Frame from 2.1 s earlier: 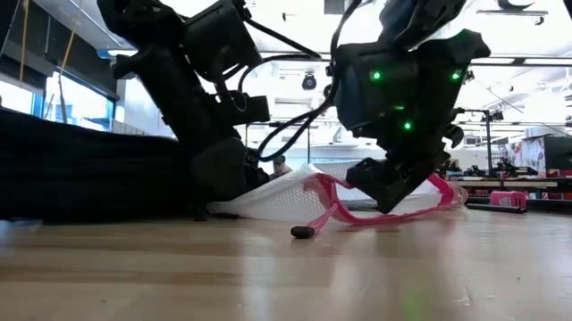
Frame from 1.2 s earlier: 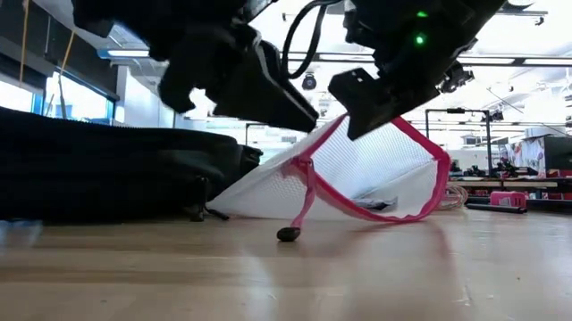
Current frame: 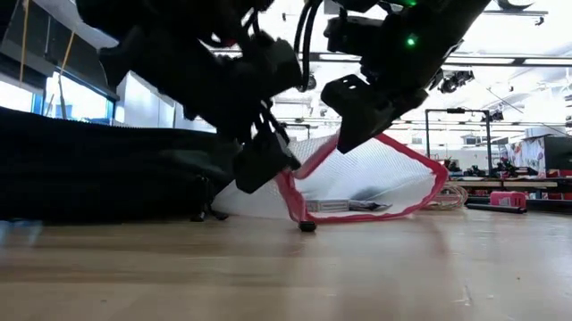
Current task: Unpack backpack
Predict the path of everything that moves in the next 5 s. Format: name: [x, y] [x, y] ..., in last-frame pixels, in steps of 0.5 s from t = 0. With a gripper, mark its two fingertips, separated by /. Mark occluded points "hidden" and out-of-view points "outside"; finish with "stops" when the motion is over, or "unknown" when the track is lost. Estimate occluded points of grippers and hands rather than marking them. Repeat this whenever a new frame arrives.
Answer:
white mesh pouch with pink zipper: [337, 180] [333, 192] [315, 182] [298, 173] [302, 185] [311, 185] [311, 200] stops
white playing card box: [325, 206] [325, 206] [314, 206] [302, 205] stops
flat dark gray packet: [359, 205] [357, 205] [351, 204] [345, 203] hidden [359, 198] [457, 191] [486, 186] [492, 183] [502, 186] [516, 198]
left gripper: [293, 170]/[299, 165] [271, 177]/[278, 170] [276, 148]/[283, 142] [282, 120]/[288, 114] [288, 127]/[295, 121] [274, 144]/[280, 139] [263, 159]/[270, 154] [261, 163]/[268, 158] [262, 165]/[269, 159] [292, 162]/[299, 155] [366, 153]/[375, 145]
right gripper: [342, 153]/[339, 136] [372, 174]/[365, 168] [372, 185]/[358, 175] [372, 196]/[352, 181] [373, 202]/[355, 193] [376, 197]/[366, 190] [494, 171]/[487, 167] [515, 160]/[498, 160] [505, 155]/[474, 156] [486, 151]/[450, 153] [455, 148]/[426, 149]

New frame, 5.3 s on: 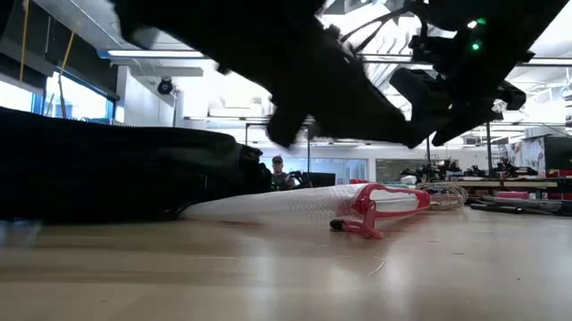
white playing card box: [306, 207] [306, 207] [306, 207] [306, 207] [306, 207] [306, 207] [301, 206] [293, 206] [288, 205] stops
left gripper: [410, 148]/[420, 139] [359, 179]/[368, 172] [326, 186]/[332, 181] [317, 157]/[324, 154] [319, 177]/[326, 174] [320, 197]/[328, 194] [302, 213]/[310, 210] [277, 208]/[286, 205] [277, 168]/[287, 165] [293, 165]/[307, 161] [276, 207]/[296, 202]
right gripper: [436, 146]/[411, 147] [441, 146]/[416, 149] [448, 143]/[423, 146] [459, 134]/[435, 137] [453, 123]/[430, 125] [448, 112]/[426, 113] stops

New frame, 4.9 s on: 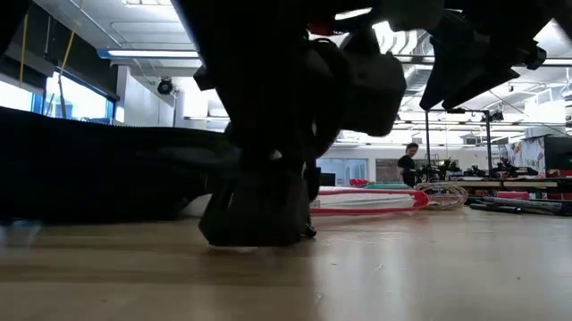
white mesh pouch with pink zipper: [306, 202] [299, 192] [298, 193] [302, 203] [302, 204] [301, 202] [299, 193] [308, 181] [315, 170] [303, 166] [303, 165]
left gripper: [277, 218]/[302, 212] [268, 174]/[280, 172] [251, 158]/[262, 155] [240, 159]/[251, 155] [261, 181]/[271, 178] [282, 208]/[293, 206] [274, 176]/[285, 173] [284, 143]/[294, 140] [294, 115]/[304, 111] [288, 103]/[298, 98] [280, 99]/[290, 93]
right gripper: [447, 110]/[425, 111] [439, 109]/[417, 109] [411, 129]/[392, 127] [390, 159]/[374, 157] [406, 144]/[391, 142] [421, 126]/[405, 121] [420, 126]/[403, 121] [410, 119]/[399, 115] [390, 130]/[383, 123] [335, 191]/[324, 178] [299, 180]/[288, 170]

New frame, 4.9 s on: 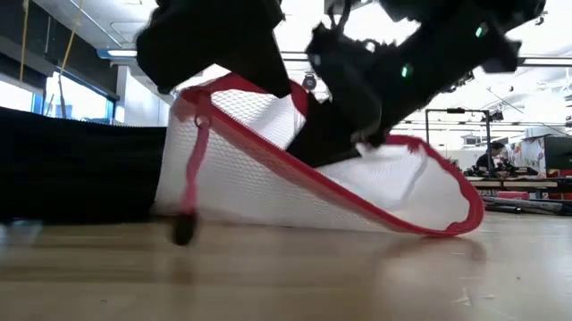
white mesh pouch with pink zipper: [299, 165] [317, 166] [331, 164] [308, 167] [332, 174] [414, 198] [424, 201] [420, 201] [401, 203] [373, 202] [341, 196]
white playing card box: [282, 211] [301, 212] [315, 212] [297, 211] [328, 215] [433, 225] [434, 225] [439, 225] [420, 222] [397, 218] [372, 213]
left gripper: [280, 98]/[290, 93] [279, 101]/[289, 95] [277, 102]/[289, 96] [278, 106]/[288, 101] [275, 122]/[285, 117] [264, 180]/[275, 174] [264, 206]/[276, 201] [282, 208]/[292, 203] [277, 211]/[289, 207] [277, 201]/[289, 196] [281, 165]/[292, 160]
right gripper: [288, 174]/[278, 164] [341, 204]/[331, 194] [396, 159]/[387, 151] [349, 197]/[342, 190] [372, 205]/[362, 196] [428, 213]/[415, 204] [421, 197]/[405, 190] [408, 169]/[376, 167] [465, 205]/[443, 197] [471, 218]/[458, 209] [415, 202]/[407, 195]

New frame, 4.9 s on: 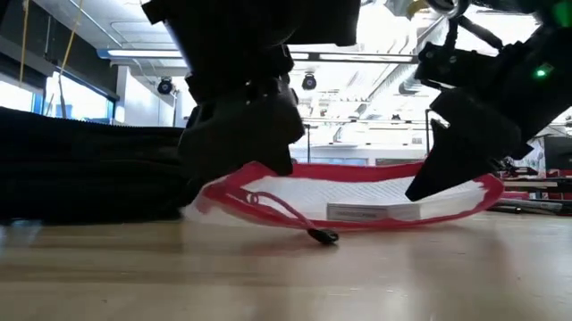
white mesh pouch with pink zipper: [341, 196] [341, 197] [340, 198] [335, 197] [326, 195] [324, 200] [316, 203] [315, 201] [323, 196] [326, 209] [324, 208]
white playing card box: [373, 213] [369, 212] [366, 212] [357, 211] [345, 210] [337, 213] [335, 215] [336, 215] [339, 214] [344, 215] [344, 215]
left gripper: [282, 177]/[292, 172] [279, 117]/[289, 112] [276, 57]/[286, 51] [281, 91]/[292, 85] [291, 188]/[304, 183] [295, 210]/[308, 205] [283, 210]/[295, 206] [283, 209]/[296, 205] [290, 206]/[302, 203] stops
right gripper: [414, 202]/[406, 194] [421, 204]/[413, 197] [427, 207]/[420, 200] [411, 207]/[404, 200] [379, 205]/[373, 198] [383, 196]/[369, 182] [381, 186]/[369, 173] [382, 174]/[365, 160] [376, 197]/[338, 185] [411, 206]/[387, 192] [410, 204]/[389, 190]

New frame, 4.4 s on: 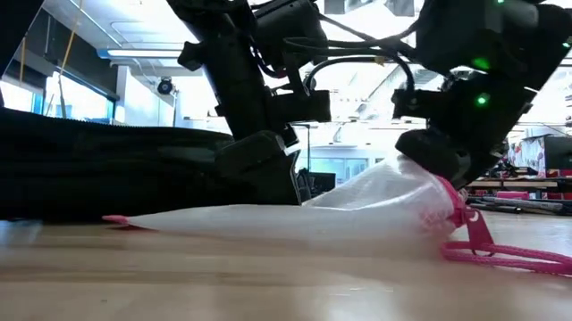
white mesh pouch with pink zipper: [326, 210] [325, 208] [323, 206] [321, 205] [320, 206] [324, 204] [320, 205] [308, 207] [297, 209] [267, 219] [246, 226]
white playing card box: [344, 215] [344, 215] [344, 215] [344, 215] [344, 215] [352, 212] [381, 182] [420, 135] [459, 89] [437, 144] [412, 202]
left gripper: [290, 210]/[302, 207] [289, 210]/[301, 207] [288, 210]/[300, 206] [287, 210]/[299, 206] [287, 210]/[299, 206] [287, 208]/[299, 205] [282, 207]/[294, 203] [274, 205]/[286, 201] [266, 203]/[278, 199] [251, 147]/[263, 142] [237, 87]/[250, 81]
right gripper: [411, 206]/[387, 193] [410, 204]/[389, 190] [409, 202]/[390, 188] [411, 191]/[395, 177] [406, 190]/[388, 175] [400, 205]/[373, 193] [427, 179]/[387, 170] [471, 133]/[418, 125] [515, 87]/[448, 79] [464, 141]/[416, 140] [415, 190]/[382, 195]

